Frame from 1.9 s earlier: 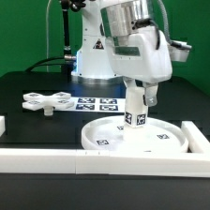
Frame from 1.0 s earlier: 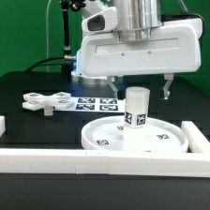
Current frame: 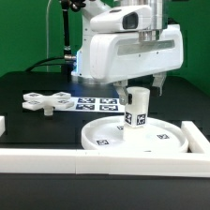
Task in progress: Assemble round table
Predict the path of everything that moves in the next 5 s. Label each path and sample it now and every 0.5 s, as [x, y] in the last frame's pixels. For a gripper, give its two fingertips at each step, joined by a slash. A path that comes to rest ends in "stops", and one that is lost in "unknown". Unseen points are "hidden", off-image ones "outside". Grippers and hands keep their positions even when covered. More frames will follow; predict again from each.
gripper: [128, 103]/[153, 97] [131, 104]/[145, 97] [145, 107]/[140, 99] [147, 109]/[132, 101] [141, 109]/[131, 103] [137, 109]/[133, 103] [135, 107]/[142, 103] [127, 107]/[144, 104] [127, 106]/[149, 106] [125, 105]/[147, 107] [128, 105]/[145, 109]

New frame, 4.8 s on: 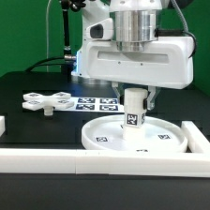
gripper: [126, 105]/[145, 108] [133, 104]/[144, 109] [133, 103]/[144, 110] [131, 103]/[159, 108] [127, 105]/[161, 107] [126, 107]/[161, 104] [127, 108]/[156, 102] [131, 109]/[148, 102] [137, 112]/[140, 104] [142, 112]/[133, 104] [139, 111]/[133, 105]

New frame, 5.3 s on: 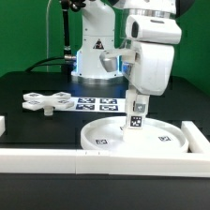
gripper: [138, 111]/[133, 105] [132, 110]/[141, 105] [130, 109]/[144, 106] [125, 108]/[147, 108] [126, 107]/[148, 110] [129, 106]/[145, 111] [132, 106]/[143, 111] [136, 107]/[135, 111] [141, 106]/[135, 113] [134, 90]/[140, 94] [127, 83]/[134, 86]

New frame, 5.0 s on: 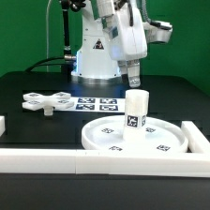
gripper: [127, 83]/[134, 86] [115, 81]/[132, 82] [80, 77]/[99, 76] [75, 79]/[102, 77] [70, 84]/[104, 82] [66, 87]/[100, 85] [28, 86]/[59, 85] [34, 89]/[65, 87] [31, 90]/[60, 87] [29, 92]/[58, 90] [27, 95]/[56, 94]

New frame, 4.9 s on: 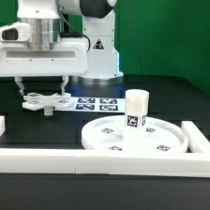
white cross-shaped table base: [48, 102] [48, 102] [48, 102] [48, 102] [48, 102] [49, 102] [50, 100] [73, 84] [106, 68] [123, 66] [134, 64]
gripper: [27, 95]/[56, 94] [32, 96]/[61, 95] [32, 98]/[60, 97] [32, 99]/[60, 97] [32, 101]/[61, 100] [34, 103]/[59, 101] [36, 102]/[56, 100] [61, 83]/[81, 82] [105, 65]/[126, 64] [108, 66]/[130, 65] [126, 56]/[151, 54]

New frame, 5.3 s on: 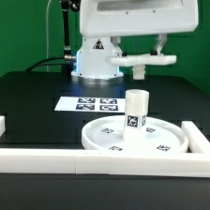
white cross-shaped table base: [140, 63] [138, 71] [136, 78] [137, 82] [137, 84] [137, 84] [137, 84] [138, 84] [138, 85] stops
gripper: [126, 58]/[151, 56] [126, 72]/[151, 70] [123, 78]/[147, 76] [124, 82]/[147, 80] [124, 83]/[147, 81] [124, 83]/[147, 81] [123, 83]/[148, 83] [128, 82]/[149, 85] [132, 82]/[145, 86] [133, 82]/[146, 87] [135, 72]/[155, 76]

